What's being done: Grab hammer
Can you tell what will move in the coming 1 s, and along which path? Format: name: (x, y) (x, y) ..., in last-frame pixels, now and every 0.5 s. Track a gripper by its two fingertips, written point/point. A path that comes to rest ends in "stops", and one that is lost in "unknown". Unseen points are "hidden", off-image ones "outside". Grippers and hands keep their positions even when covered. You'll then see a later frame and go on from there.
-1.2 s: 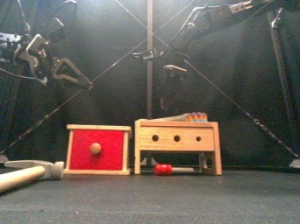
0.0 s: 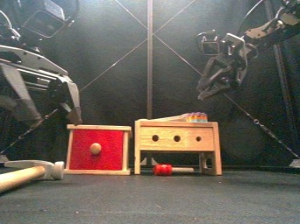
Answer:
left gripper: (37, 126)/(79, 124) (4, 173)/(50, 170) (13, 187)/(41, 183)
right gripper: (198, 91)/(200, 99) (202, 96)/(203, 104) (204, 99)/(205, 107)

